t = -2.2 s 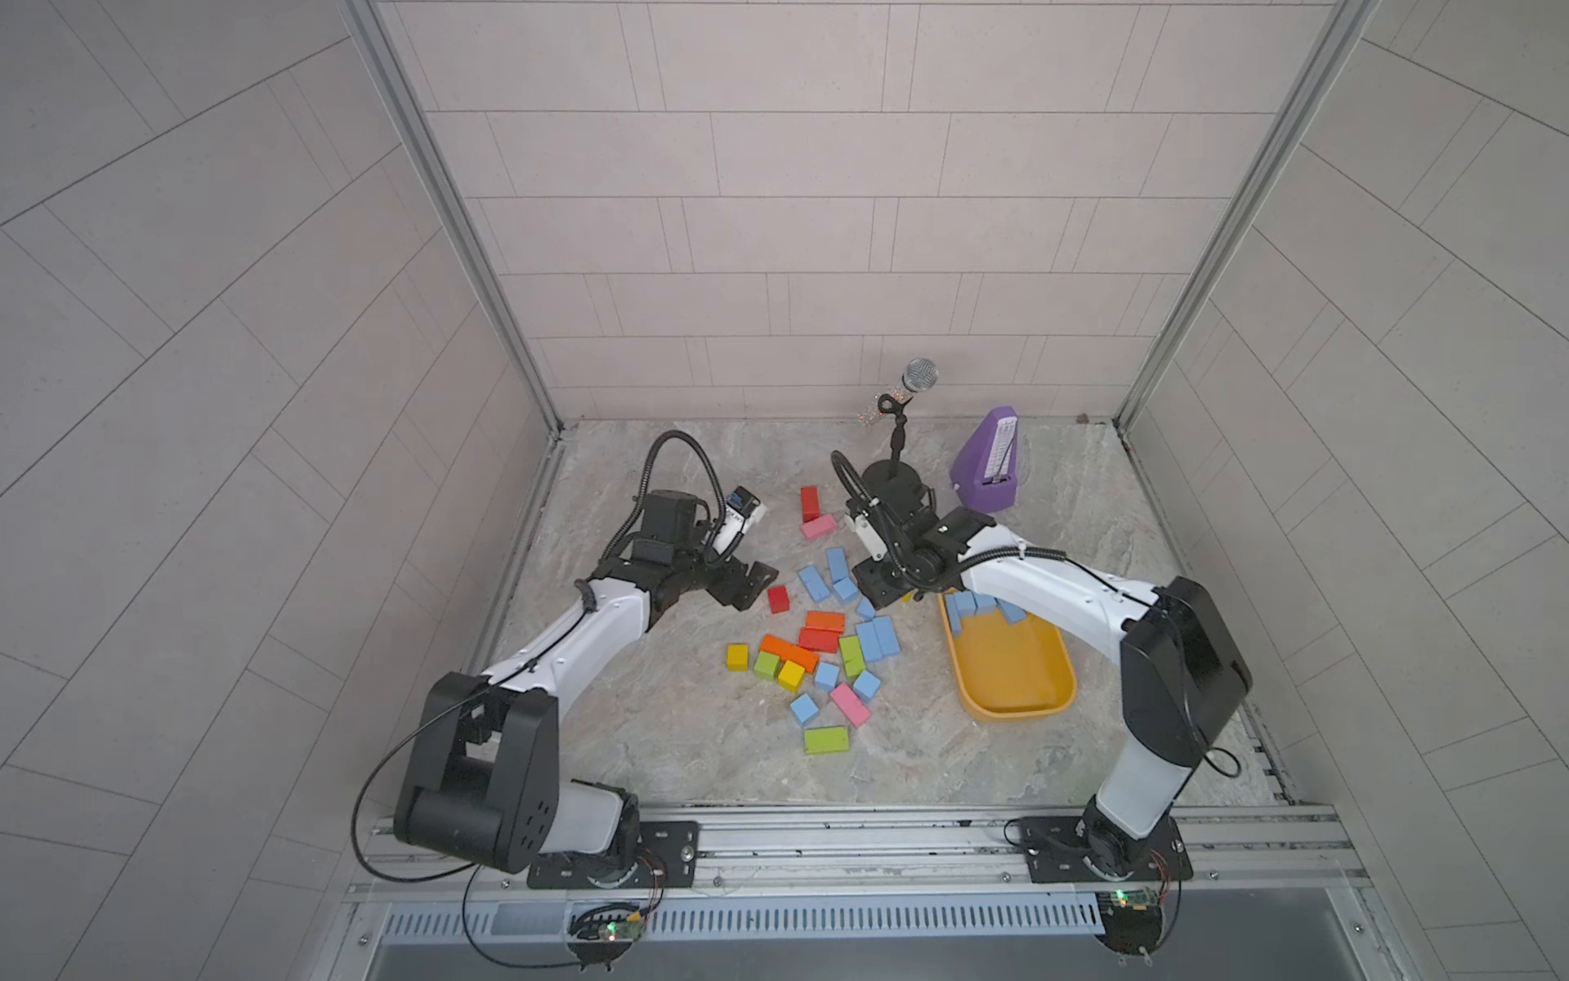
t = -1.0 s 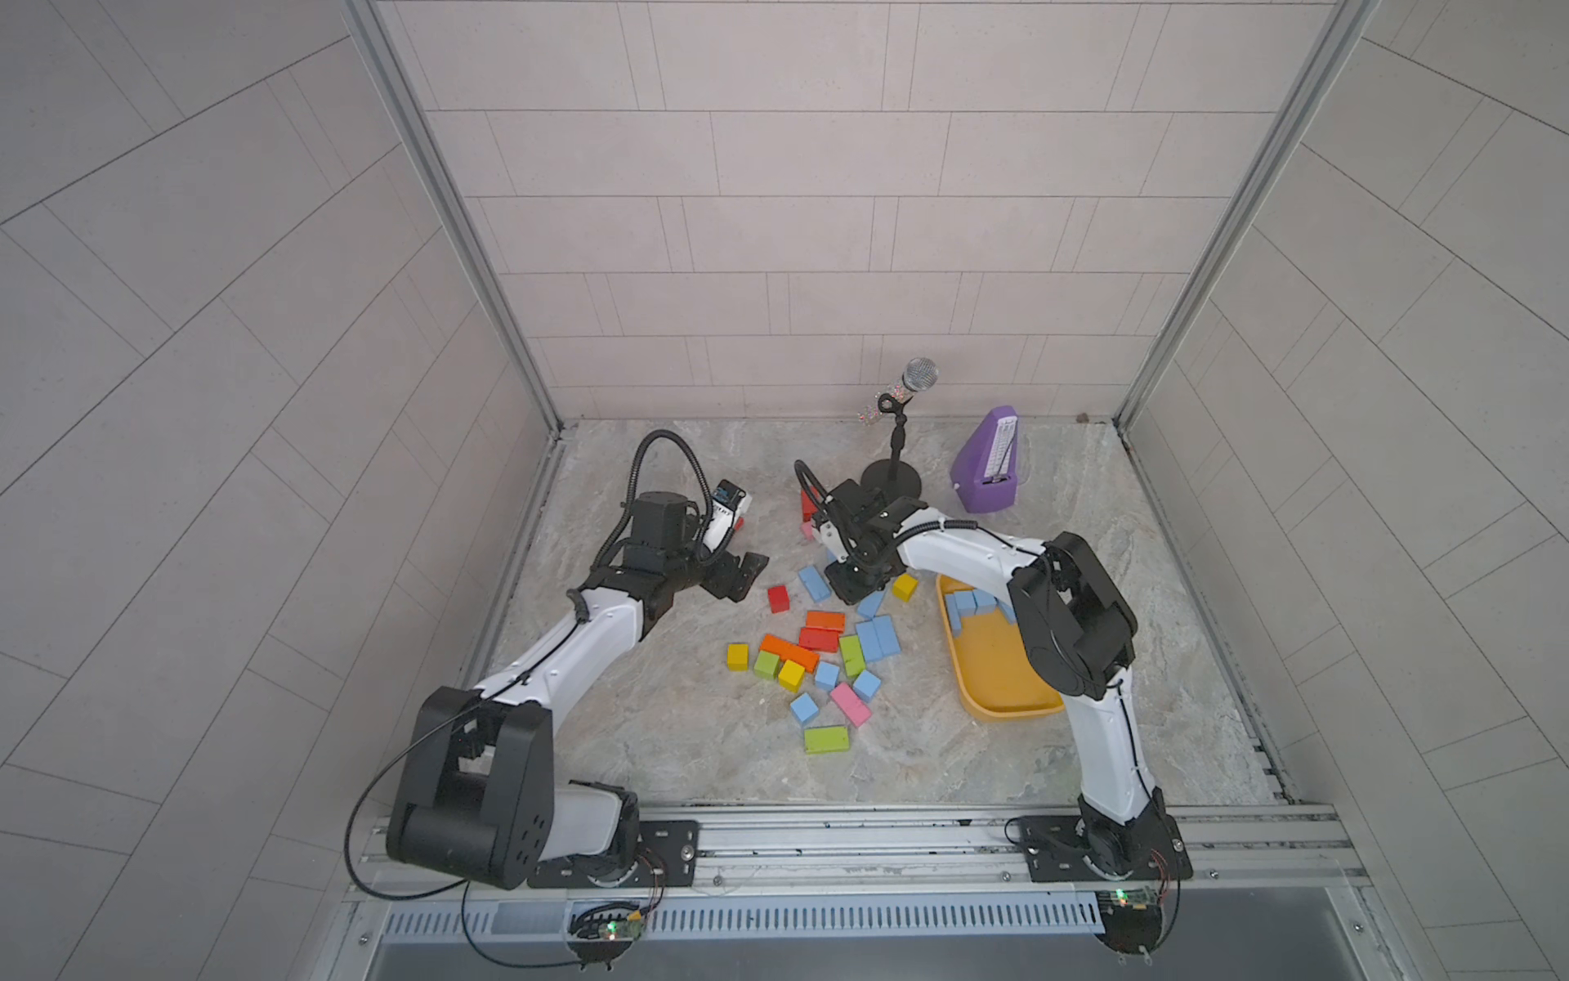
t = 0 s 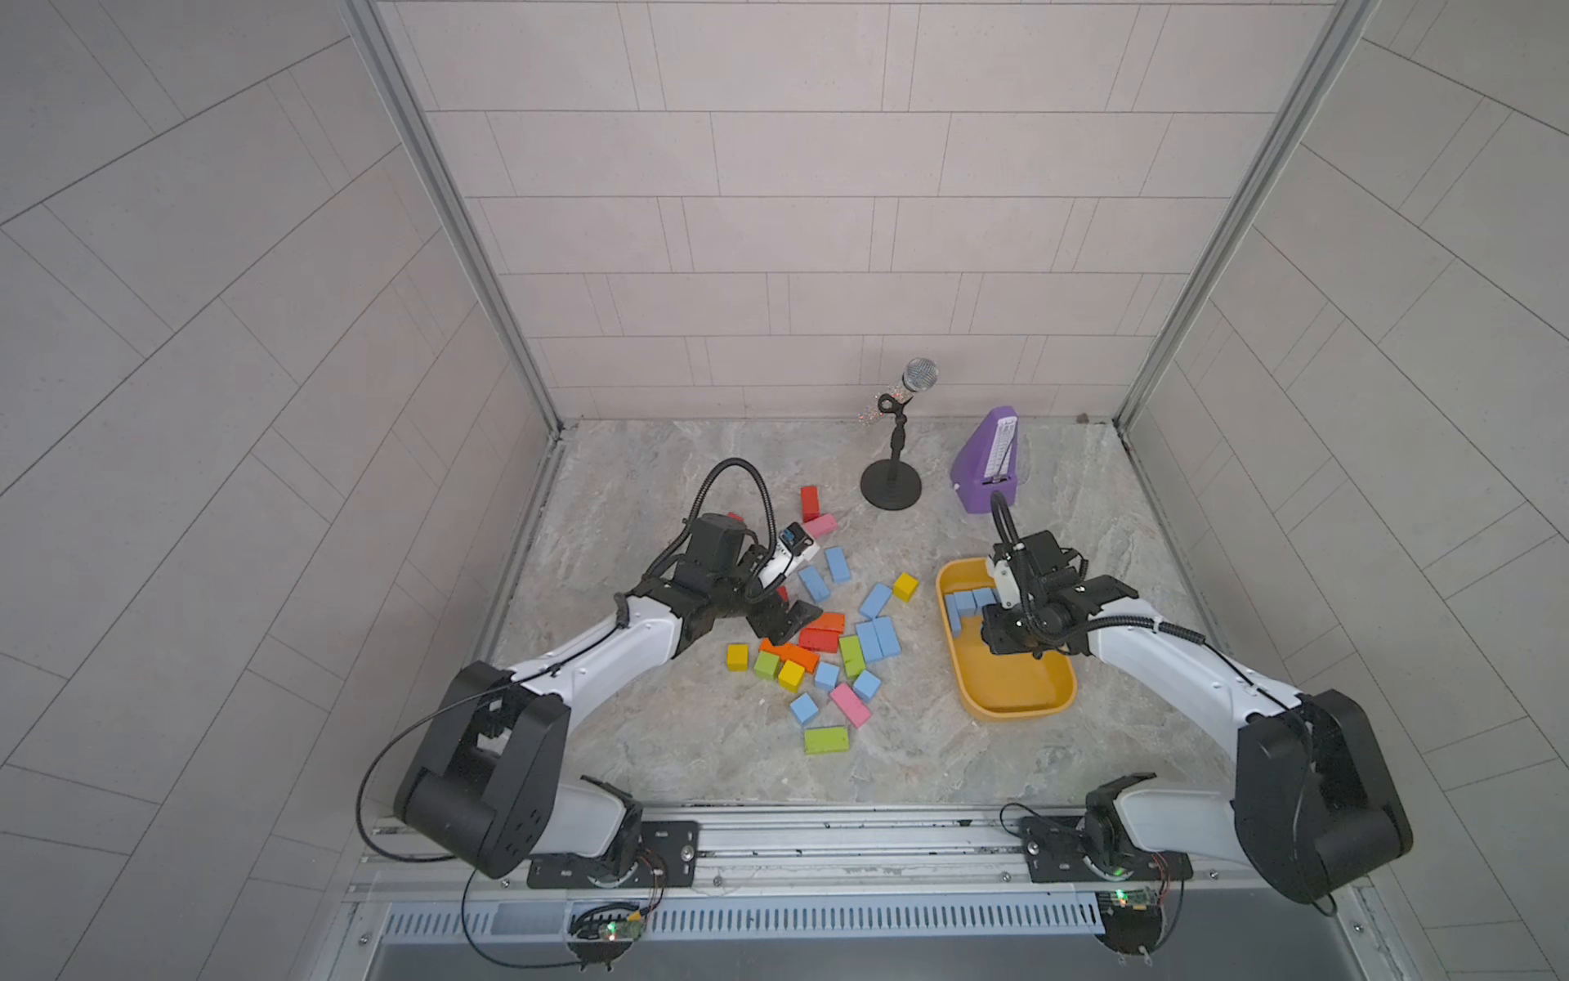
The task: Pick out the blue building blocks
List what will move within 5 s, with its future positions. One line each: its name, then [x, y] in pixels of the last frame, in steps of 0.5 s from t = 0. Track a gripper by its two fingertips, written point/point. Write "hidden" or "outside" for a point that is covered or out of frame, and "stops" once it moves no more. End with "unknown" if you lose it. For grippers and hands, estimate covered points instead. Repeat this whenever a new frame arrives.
left gripper: [821, 611]/[802, 601] [816, 611]/[796, 601] [813, 610]/[793, 600] [810, 607]/[791, 597] [805, 601]/[785, 591] [793, 588]/[773, 579] [762, 562]/[742, 556] [731, 540]/[711, 535] [733, 542]/[712, 538] [750, 550]/[727, 544] [791, 575]/[767, 566]
right gripper: [988, 633]/[998, 650] [972, 617]/[980, 636] [964, 609]/[971, 628] [961, 607]/[968, 627] [958, 608]/[966, 629] [949, 596]/[958, 618] [908, 576]/[918, 598] [832, 560]/[846, 581] [818, 556]/[837, 568] [840, 565]/[857, 569] [915, 582]/[932, 590]

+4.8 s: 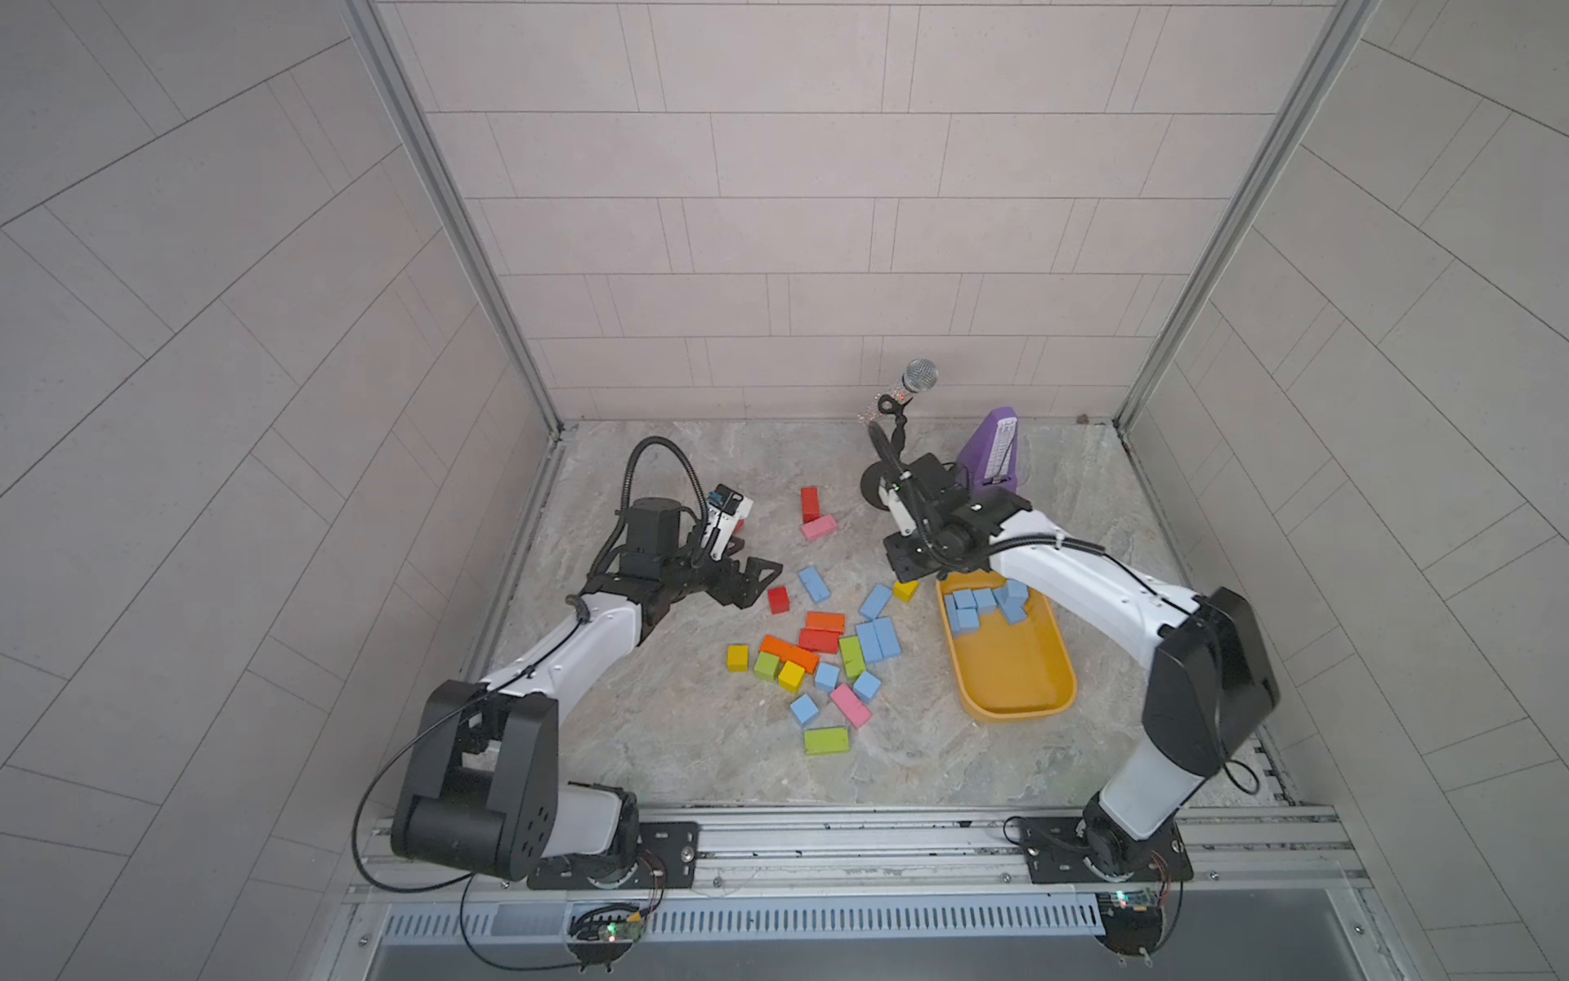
left gripper: [782, 567]/[758, 559] [808, 590]/[785, 579] [816, 598]/[794, 586] [813, 598]/[793, 586] [784, 576]/[764, 567] [736, 549]/[716, 544] [726, 542]/[706, 538] [735, 546]/[716, 541] [788, 576]/[767, 570] [809, 594]/[787, 584] [807, 596]/[784, 586]
right gripper: [892, 567]/[910, 576] [960, 614]/[978, 617] [981, 630]/[1000, 629] [977, 625]/[1002, 625] [910, 595]/[931, 607] [817, 583]/[838, 598] [795, 582]/[819, 593] [802, 587]/[823, 585] [911, 597]/[929, 598] [1005, 618]/[1022, 618] [1003, 618]/[1020, 618]

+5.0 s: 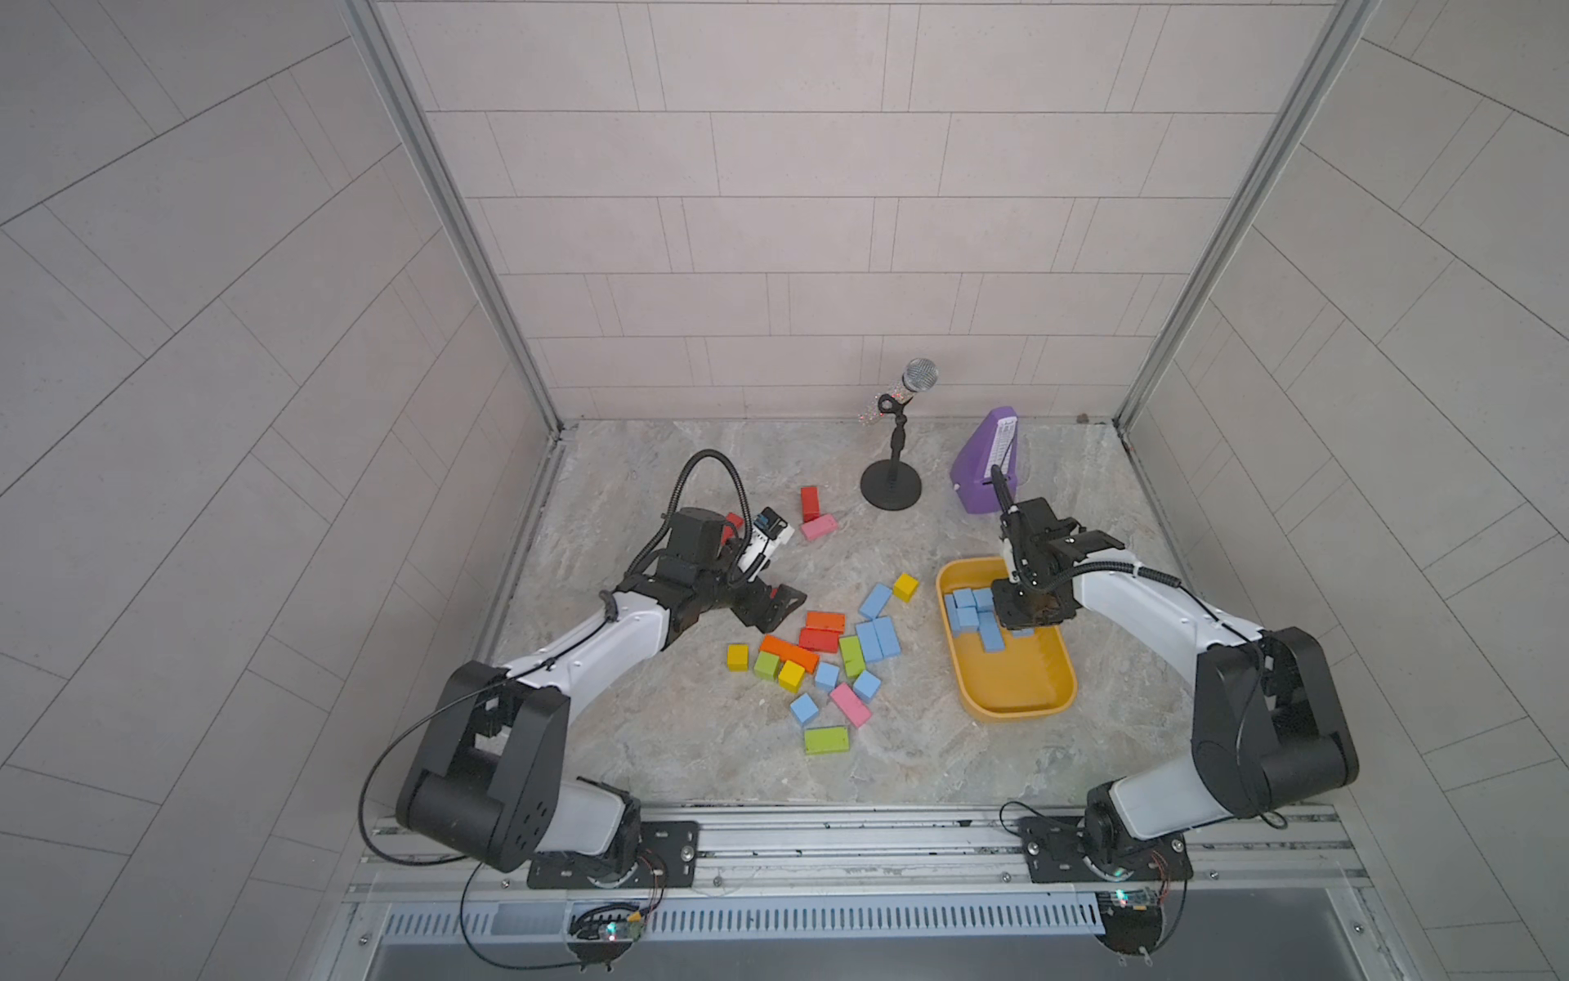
left gripper: [807, 596]/[784, 586] [805, 596]/[784, 586] [804, 596]/[784, 586] [804, 596]/[784, 586] [804, 596]/[784, 586] [804, 592]/[784, 584] [804, 591]/[784, 584] [802, 591]/[782, 584] [780, 571]/[760, 565] [740, 544]/[720, 539] [735, 537]/[715, 533]
right gripper: [1003, 618]/[1020, 618] [1001, 620]/[1022, 620] [999, 619]/[1019, 622] [999, 620]/[1017, 625] [1000, 620]/[1017, 625] [996, 620]/[1013, 625] [993, 620]/[1010, 625] [993, 618]/[1010, 623] [933, 603]/[950, 618] [841, 632]/[862, 652] [809, 666]/[835, 685]

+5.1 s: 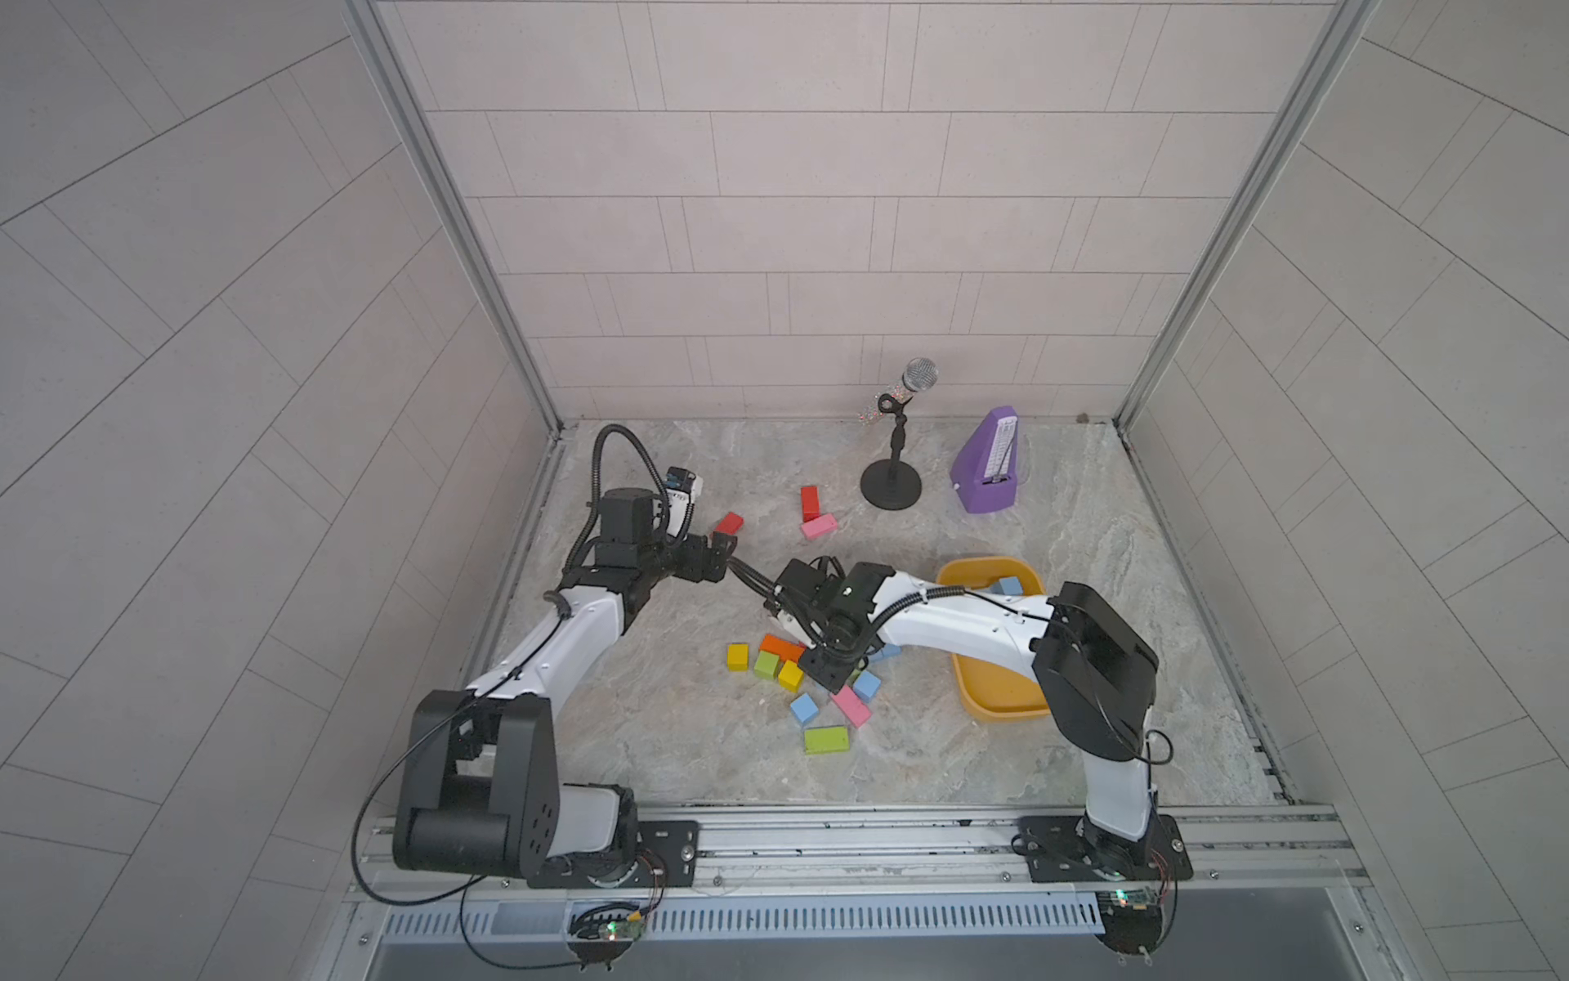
left gripper: [736, 537]/[716, 532] [740, 544]/[721, 540] [782, 565]/[760, 558] [794, 574]/[772, 567] [794, 576]/[772, 569] [804, 584]/[780, 574] [863, 586]/[836, 571] [784, 567]/[762, 559] [765, 576]/[743, 569] stops
right gripper: [807, 670]/[833, 689] [811, 672]/[831, 687] [890, 603]/[907, 618] [1010, 594]/[1027, 603] [1008, 594]/[1025, 603] [1008, 594]/[1032, 606] [966, 603]/[983, 623] [873, 581]/[890, 601] [853, 589]/[878, 606] stops

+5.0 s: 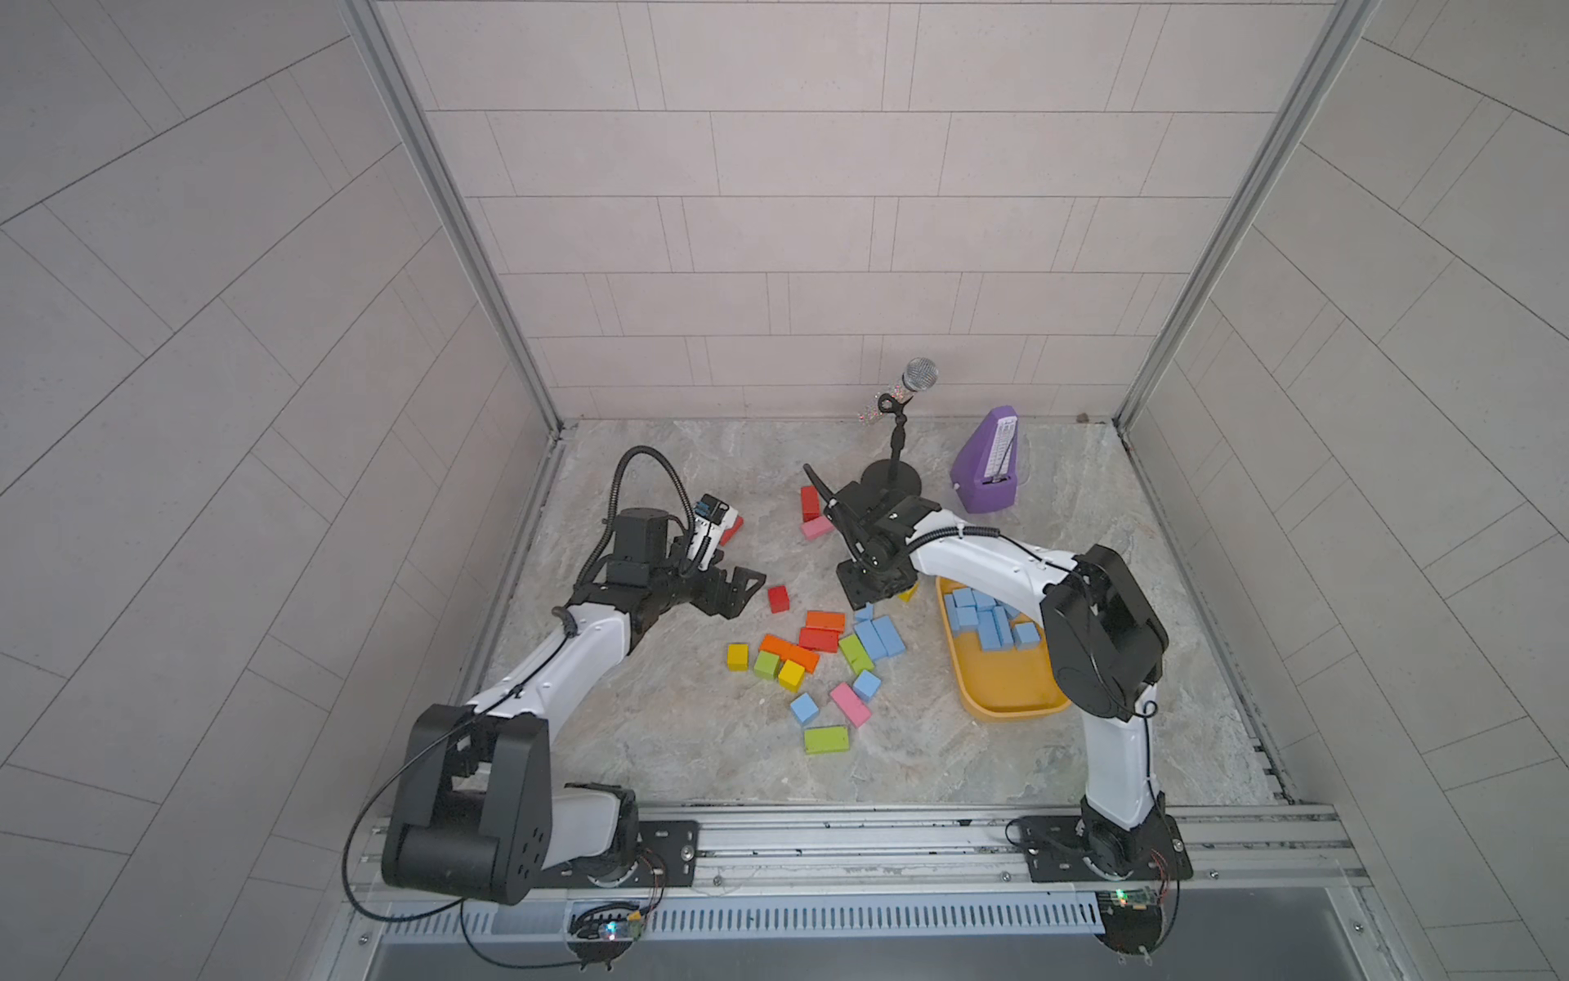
long blue block: [873, 598] hidden hidden hidden hidden [973, 657] stops
left gripper: [765, 576]/[743, 569] [765, 576]/[743, 569] [801, 584]/[777, 575] [836, 592]/[812, 580] [844, 604]/[820, 590] [838, 608]/[816, 594] [826, 598]/[807, 584] [762, 576]/[740, 564] [767, 571]/[745, 562] [787, 586]/[762, 574] [809, 613]/[787, 598]
right gripper: [848, 591]/[873, 606] [848, 601]/[865, 611] [908, 613]/[926, 620] [969, 625]/[986, 629] [983, 662]/[1001, 663] [966, 660]/[985, 657] [951, 638]/[973, 647] [848, 670]/[875, 692] [851, 684]/[868, 699] [861, 669]/[878, 684] [934, 650]/[951, 662]

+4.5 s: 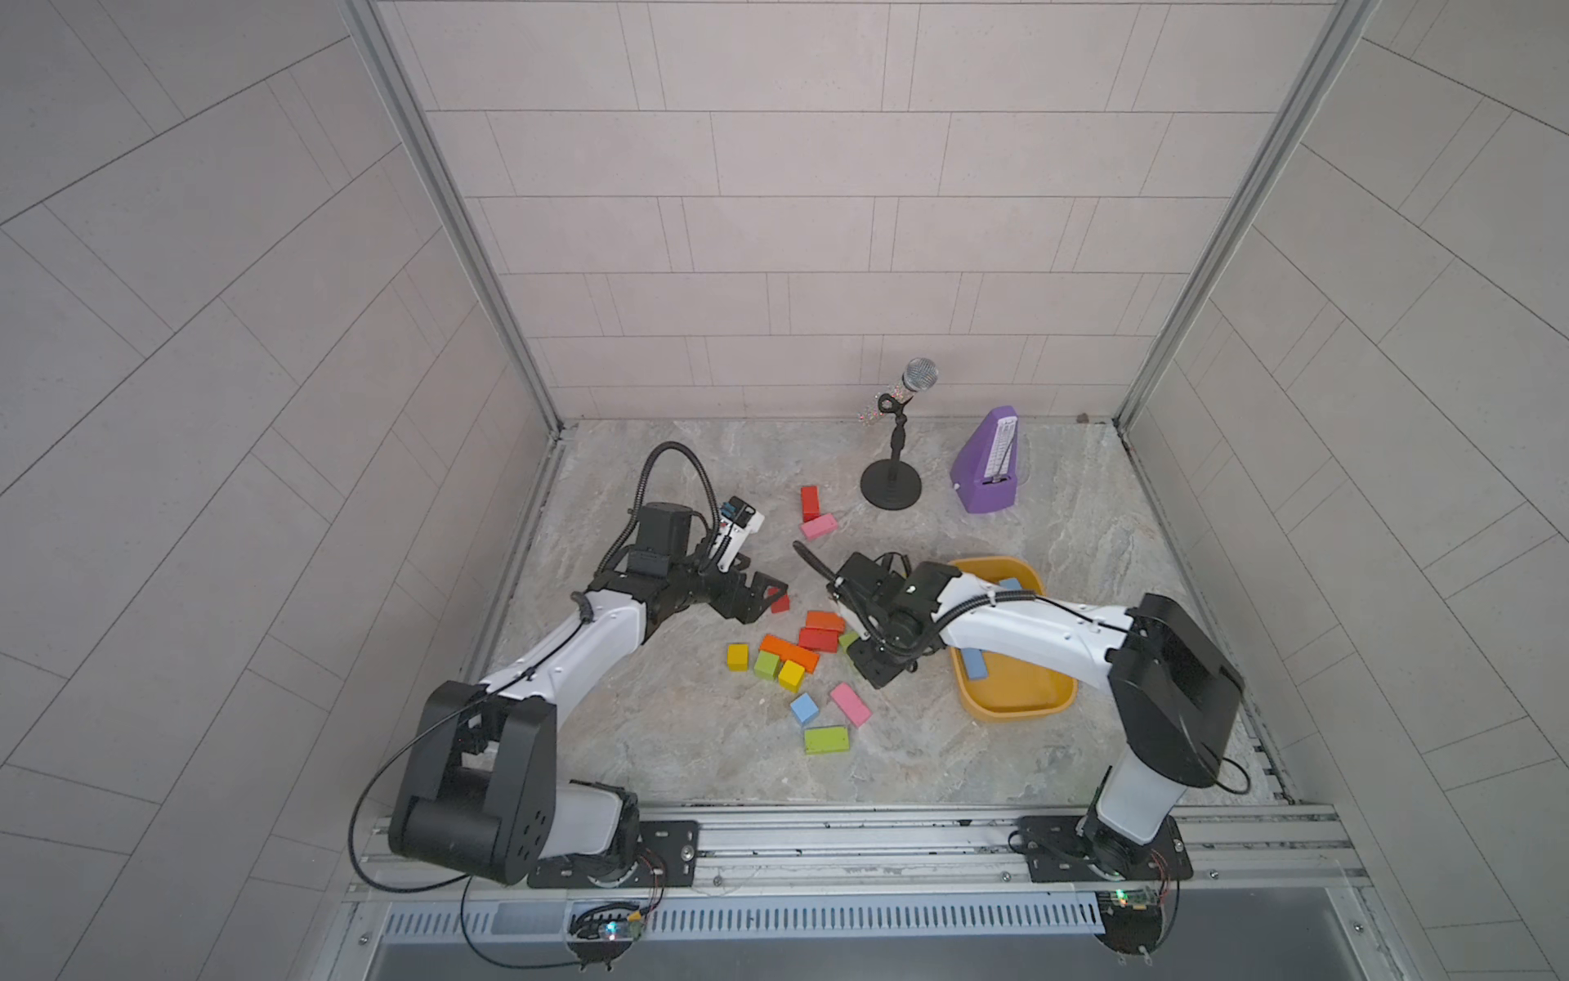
left gripper: [787, 586]/[762, 574] [809, 613]/[787, 598] [826, 635]/[807, 618] [810, 619]/[790, 603] [774, 584]/[754, 572] [729, 556]/[707, 548] [743, 580]/[714, 566] [758, 597]/[731, 570] [782, 623]/[762, 584] [800, 646]/[782, 601] [805, 655]/[789, 608]
right gripper: [860, 670]/[878, 684] [934, 650]/[951, 662] [992, 635]/[1011, 646] [950, 631]/[973, 646] [870, 628]/[890, 648] [792, 697]/[818, 719] [787, 707]/[811, 726] [828, 685]/[847, 699] [919, 625]/[937, 638] [989, 625]/[1007, 638] [1016, 633]/[1033, 645]

